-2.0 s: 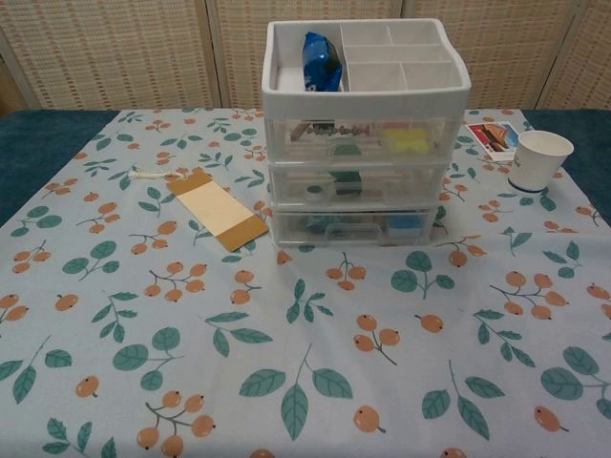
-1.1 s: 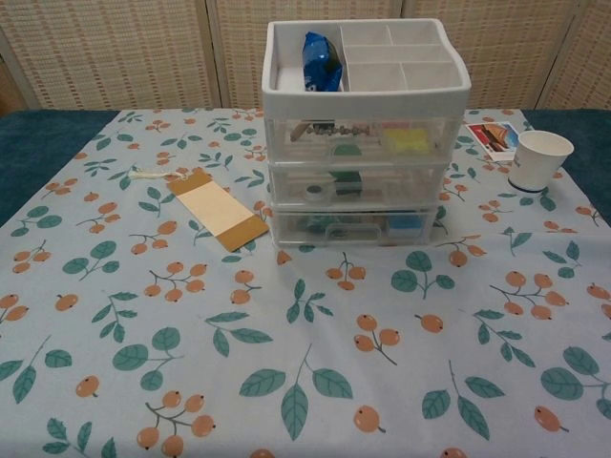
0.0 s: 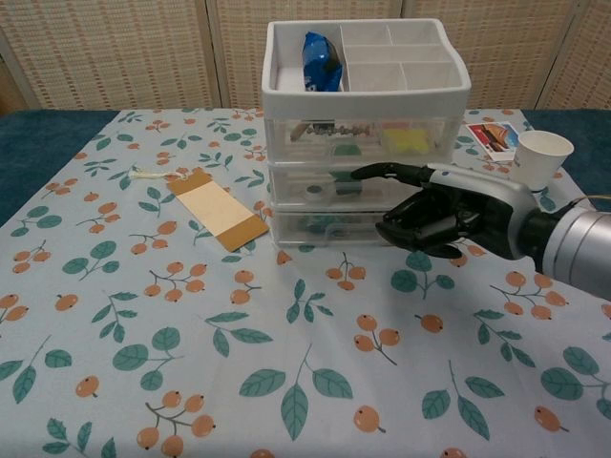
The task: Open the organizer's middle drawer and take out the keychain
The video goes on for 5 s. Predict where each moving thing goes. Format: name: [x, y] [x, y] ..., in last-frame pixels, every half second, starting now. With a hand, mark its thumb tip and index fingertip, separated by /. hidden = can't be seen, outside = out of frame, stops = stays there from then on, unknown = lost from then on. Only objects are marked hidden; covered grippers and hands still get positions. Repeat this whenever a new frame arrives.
clear plastic drawer: [360, 126] [360, 126] [360, 126] [355, 128] [357, 136] [364, 147] [365, 149] [365, 149] [365, 149] [369, 166] [371, 181]
silver beaded keychain: [338, 131] [338, 131] [338, 131] [333, 133] [335, 140] [341, 153] [342, 155] [342, 155] [344, 156] [341, 171] [344, 185]
yellow packet: [406, 140] [406, 140] [406, 140] [402, 143] [405, 152] [413, 163] [414, 165] [417, 153] [409, 167] [412, 186] [416, 202]
red-tipped wooden crayon: [304, 124] [304, 124] [304, 124] [299, 126] [299, 133] [303, 143] [304, 144] [304, 144] [305, 145] [304, 157] [304, 168]
black bottle cap: [323, 125] [323, 125] [323, 125] [320, 127] [320, 132] [323, 143] [324, 144] [327, 145] [328, 145] [329, 156] [330, 168]
five-fingered robot hand: [423, 250]/[352, 176] [391, 231]/[331, 156] [390, 230]/[331, 156] [386, 232]/[324, 163] [392, 245]/[324, 172] [427, 268]/[341, 194] [492, 252]/[386, 177] [511, 207]/[417, 141] [506, 209]/[416, 146] [523, 231]/[423, 182] [544, 220]/[427, 159]

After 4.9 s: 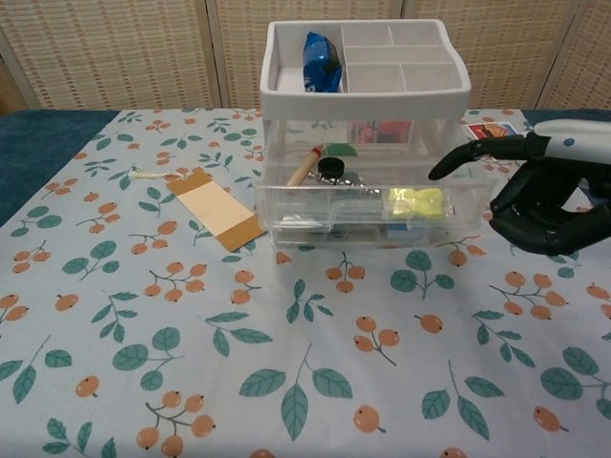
five-fingered robot hand: [547, 244]/[431, 177] [531, 121]/[411, 85] [375, 123]/[346, 116] [351, 170]/[327, 166] [363, 183]/[330, 171] [360, 187]/[329, 169] [358, 186]/[330, 169] [357, 188]/[335, 173] [358, 192]/[340, 180] stops

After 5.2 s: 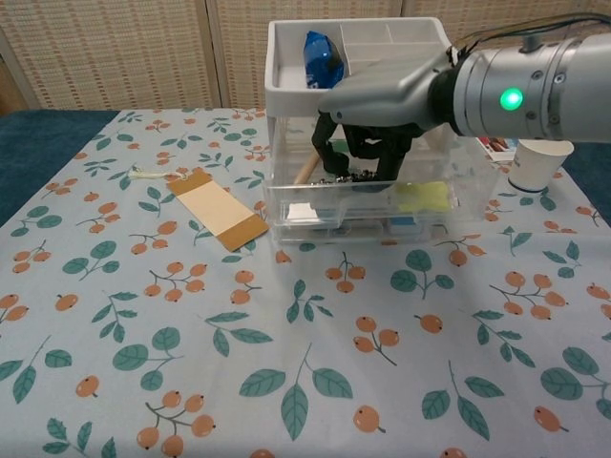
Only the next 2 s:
silver beaded keychain: [347, 178] [349, 122] [537, 95] [546, 211] [495, 276]
five-fingered robot hand: [353, 187]/[344, 176] [359, 131]/[350, 117] [548, 109]/[541, 93] [551, 221]/[544, 207] [505, 281]/[492, 267]

